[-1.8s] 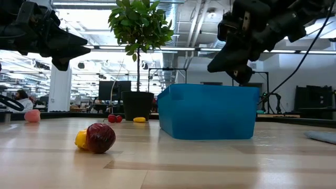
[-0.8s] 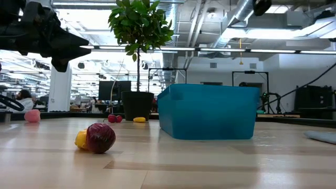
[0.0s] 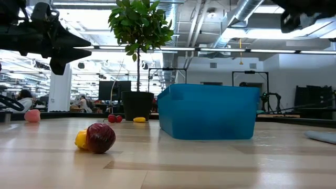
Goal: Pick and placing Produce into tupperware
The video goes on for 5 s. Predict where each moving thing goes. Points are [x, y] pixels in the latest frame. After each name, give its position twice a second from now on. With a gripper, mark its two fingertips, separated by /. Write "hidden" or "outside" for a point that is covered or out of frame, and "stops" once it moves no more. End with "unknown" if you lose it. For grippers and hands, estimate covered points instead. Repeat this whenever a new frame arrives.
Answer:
yellow toy banana: [86, 139] [86, 139] [86, 139] [86, 139] [86, 139] [86, 139] [86, 139] [89, 136] [105, 118] [122, 100] [130, 41]
red toy cherry with stem: [100, 138] [100, 138] [100, 138] [100, 138] [100, 138] [100, 138] [100, 138] [105, 138] [130, 135] [155, 133] [165, 132]
robot's left gripper: [91, 54]/[91, 47] [90, 56]/[89, 49] [89, 76]/[86, 69] [94, 56]/[86, 50] [110, 73]/[97, 71] [112, 105]/[91, 107] [85, 114]/[54, 117] [95, 129]/[67, 136] [98, 140]/[83, 143] [114, 130]/[109, 130] [134, 40]/[133, 38]
robot's right gripper: outside [268, 25]/[267, 26] [267, 46]/[266, 47] [266, 48]/[265, 49] stops

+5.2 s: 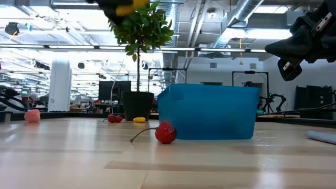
yellow toy banana: [131, 6] hidden [80, 15] [82, 26] [81, 24] [82, 31] [83, 41] [86, 44] [98, 35] [117, 31] [147, 27]
robot's left gripper: [135, 8]/[134, 6] outside [81, 9]/[80, 8] [85, 32]/[85, 29] [84, 26]/[84, 23] [84, 34]/[84, 31] [85, 45]/[85, 45] [87, 48]/[87, 48] [100, 37]/[99, 36] [117, 34]/[117, 32] [148, 30]/[148, 28]

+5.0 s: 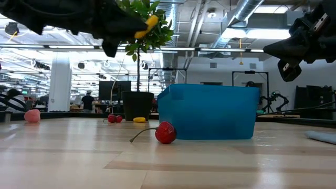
yellow toy banana: [147, 27] [186, 49] hidden hidden hidden hidden hidden hidden hidden hidden hidden
robot's left gripper: [148, 30]/[148, 28] [187, 52]/[187, 50] [190, 75]/[193, 69] [196, 51]/[197, 36] [173, 15]/[172, 3] outside [106, 6]/outside [95, 11]/[90, 2] [97, 29]/[92, 22] stops
robot's right gripper: [265, 50]/[264, 52] [265, 50]/[264, 52] [265, 50]/[264, 52] [264, 48]/[264, 50] [259, 37]/[258, 39] [232, 10]/[230, 14] [191, 42]/[194, 47] [176, 72]/[179, 77] [176, 93]/[182, 97] [177, 100]/[185, 105] [176, 97]/[186, 106]

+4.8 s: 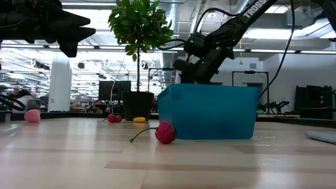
robot's left gripper: [96, 30]/[91, 23] [95, 30]/[90, 22] [95, 35]/[90, 27] [95, 36]/[90, 28] [92, 33]/[86, 24] [92, 36]/[86, 28] [93, 37]/[87, 29] [94, 38]/[89, 30] [93, 41]/[89, 33] [95, 43]/[91, 36] [95, 43]/[92, 35]
robot's right gripper: [177, 99]/[187, 106] [179, 98]/[190, 107] [178, 97]/[189, 107] [180, 109]/[192, 119] [171, 106]/[183, 116] [155, 91]/[162, 100] [156, 93]/[165, 101] [148, 87]/[157, 97] [147, 89]/[156, 98] [138, 63]/[144, 75] [147, 32]/[147, 47]

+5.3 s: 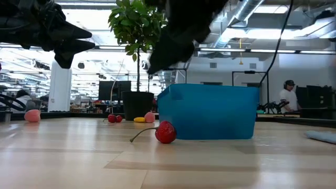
red toy cherry with stem: [165, 132] [165, 132] [165, 132] [165, 132] [165, 132] [165, 132] [165, 132] [165, 132] [199, 131] [284, 127] [302, 127]
blue plastic container: [208, 111] [210, 112] [211, 112] [211, 112] [211, 112] [210, 112] [209, 112] [209, 112] [212, 112] [219, 112] [220, 112]
robot's left gripper: [95, 45]/[92, 36] [93, 53]/[90, 45] [91, 54]/[88, 45] [90, 53]/[87, 44] [90, 53]/[87, 44] [90, 53]/[87, 44] [90, 53]/[87, 44] [90, 53]/[86, 44] [90, 55]/[86, 47] [88, 55]/[84, 46] [92, 45]/[88, 36]
robot's right gripper: [157, 58]/[154, 70] [164, 103]/[155, 107] [152, 107]/[148, 110] [151, 107]/[149, 110] [151, 106]/[149, 111] [157, 114]/[155, 118] [156, 97]/[151, 102] [155, 93]/[152, 102] [157, 107]/[153, 116] [151, 94]/[146, 100] [136, 8]/[136, 17]

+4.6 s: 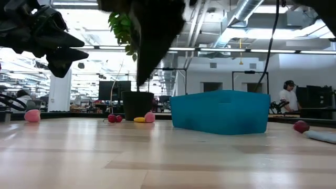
robot's left gripper: [88, 55]/[84, 46] [92, 45]/[88, 36] [92, 45]/[88, 35] [92, 44]/[89, 35] [93, 42]/[89, 32] [95, 44]/[94, 36] [105, 41]/[104, 34] [115, 70]/[117, 66] [112, 91]/[113, 91] [104, 110]/[104, 110] [106, 110]/[103, 111]
robot's right gripper: [150, 76]/[147, 82] [145, 2]/[145, 12] outside outside outside/[250, 3] [256, 21]/[253, 28] [262, 35]/[259, 41] [264, 51]/[261, 58] [268, 48]/[263, 55] stops

